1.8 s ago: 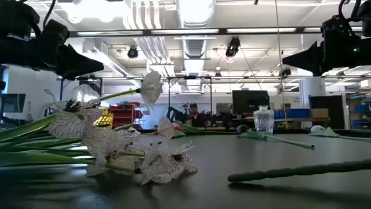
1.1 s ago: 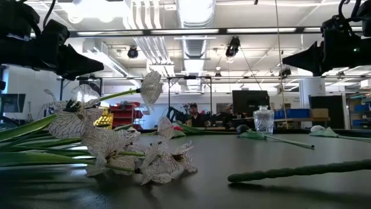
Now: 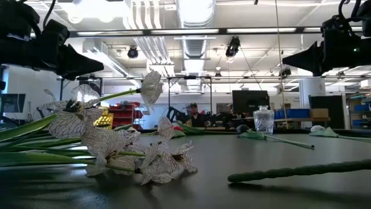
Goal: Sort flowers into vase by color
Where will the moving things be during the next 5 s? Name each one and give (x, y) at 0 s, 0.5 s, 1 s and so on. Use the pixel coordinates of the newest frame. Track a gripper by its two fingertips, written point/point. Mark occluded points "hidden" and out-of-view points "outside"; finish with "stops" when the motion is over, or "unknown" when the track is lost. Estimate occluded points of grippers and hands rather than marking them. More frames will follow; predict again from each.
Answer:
black rose with green stem: (268, 137) (268, 137) (268, 137) (268, 137) (268, 137) (261, 137) (253, 136) (250, 135) (248, 132) (248, 115) (254, 81)
robot's right gripper: (282, 66)/(282, 66) (282, 61)/(282, 61) (279, 57)/(279, 58) (269, 76)/(269, 76) (255, 98)/(255, 98) (252, 117)/(255, 119) (247, 131)/(255, 132) (242, 126)/(248, 127) (243, 135)/(249, 136) (240, 121)/(240, 121) (241, 51)/(241, 51)

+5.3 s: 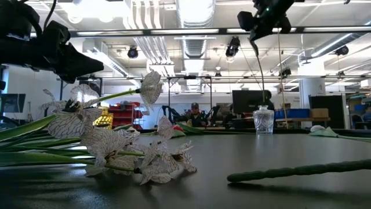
black rose with green stem: (257, 60) (253, 63) (253, 65) (254, 66) (258, 73) (262, 78) (265, 82) (266, 84) stops
clear glass vase: (264, 121) (264, 121) (271, 121) (271, 121) (271, 121) (274, 121) (279, 120) stops
robot's left gripper: (103, 69)/(102, 66) (103, 69)/(102, 67) (103, 69)/(102, 67) (103, 69)/(102, 67) (103, 69)/(102, 67) (103, 69)/(102, 67) (103, 69)/(102, 67) (103, 69)/(102, 67) (103, 69)/(103, 66) (104, 72)/(105, 69) (103, 85)/(103, 85)
robot's right gripper: (251, 40)/(252, 40) (249, 47)/(249, 47) (247, 48)/(247, 48) (249, 49)/(249, 49) (252, 56)/(252, 56) (258, 64)/(258, 64) (259, 65)/(260, 65) (261, 70)/(266, 69) (262, 54)/(263, 54) (252, 44)/(252, 44) (254, 19)/(254, 19)

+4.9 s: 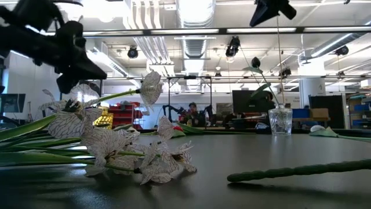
white single-stem flower: (113, 131) (113, 131) (113, 131) (114, 125) (116, 119) (113, 69) (107, 51) (111, 54) (110, 60) (107, 63) (105, 74)
robot's left gripper: (105, 79)/(105, 79) (102, 101)/(103, 101) (107, 124)/(112, 122) (110, 138)/(114, 137) (119, 113)/(119, 112) (119, 57)/(119, 57) (111, 34)/(111, 34) (115, 40)/(115, 40) (113, 45)/(113, 45) (110, 46)/(110, 46) (108, 59)/(108, 59)
robot's right gripper: (252, 24)/(252, 24) (260, 10)/(260, 10) (257, 13)/(257, 13) (255, 15)/(255, 15) (255, 15)/(255, 15) (250, 17)/(250, 17) (248, 15)/(248, 15) (247, 14)/(247, 14) (246, 12)/(246, 12) stops

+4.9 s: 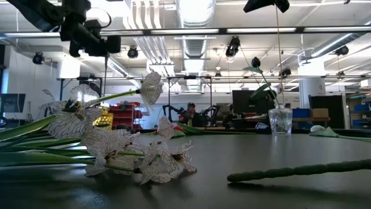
white single-stem flower: (106, 72) (104, 82) (105, 85) (103, 85) (104, 88) (108, 89) (111, 89) stops
red tulip with green stem: (164, 132) (164, 132) (164, 132) (164, 132) (164, 132) (164, 132) (164, 132) (164, 132) (164, 132) (164, 132) (169, 118)
robot's left gripper: (109, 57)/(109, 57) (108, 65)/(108, 65) (107, 69)/(111, 69) (104, 68)/(111, 68) (102, 69)/(109, 70) (100, 63)/(107, 61) (117, 61)/(118, 60) (132, 78)/(132, 78) (159, 103)/(160, 102) (166, 130)/(174, 128) (173, 135)/(178, 134)
robot's right gripper: (245, 12)/(245, 12) (244, 10)/(244, 10) (244, 10)/(244, 10) (243, 9)/(243, 9) (243, 9)/(243, 9) (244, 10)/(244, 10) (254, 30)/(254, 30) (252, 54)/(252, 54) (248, 41)/(248, 41) (249, 37)/(250, 37) (255, 29)/(255, 29)

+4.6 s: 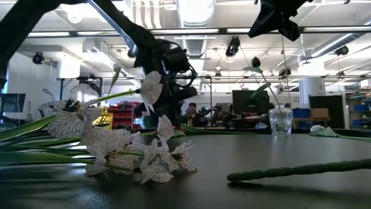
red tulip with green stem: (164, 132) (170, 114) (176, 96) (180, 55) (172, 29) (169, 21) (190, 21) (226, 25) (256, 30) (265, 42) (273, 54)
robot's left gripper: (170, 132)/(177, 129) (174, 133)/(177, 133) (185, 94)/(185, 94) (188, 36)/(188, 36) (177, 7)/(177, 7) outside outside (175, 3)/outside stops
robot's right gripper: (251, 35)/(251, 35) (255, 29)/(255, 29) (251, 28)/(251, 28) (215, 18)/(215, 18) (181, 3)/(184, 12) (168, 3)/(171, 10) (172, 2)/(172, 3) (206, 5)/(206, 5) (258, 21)/(258, 21) (267, 39)/(267, 39) (267, 43)/(267, 43)

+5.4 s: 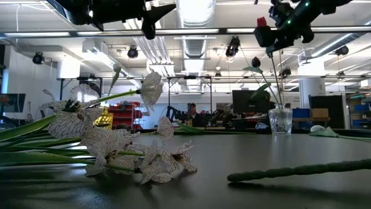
clear glass vase: (281, 120) (286, 120) (290, 120) stops
red tulip with green stem: (273, 63) (278, 71) (280, 76) (280, 77) stops
robot's left gripper: (176, 5)/outside (176, 5)/outside (176, 5)/outside (176, 5)/outside (176, 7)/outside (176, 8)/outside (158, 16)/(158, 16) (107, 31)/(107, 31) (7, 27)/(6, 26) outside outside
robot's right gripper: (268, 53)/(268, 53) (274, 62)/(274, 62) (273, 67)/(277, 66) (273, 63)/(278, 62) (271, 61)/(281, 60) (274, 50)/(283, 49) (281, 46)/(281, 46) (281, 43)/(281, 43) (283, 39)/(283, 39) stops

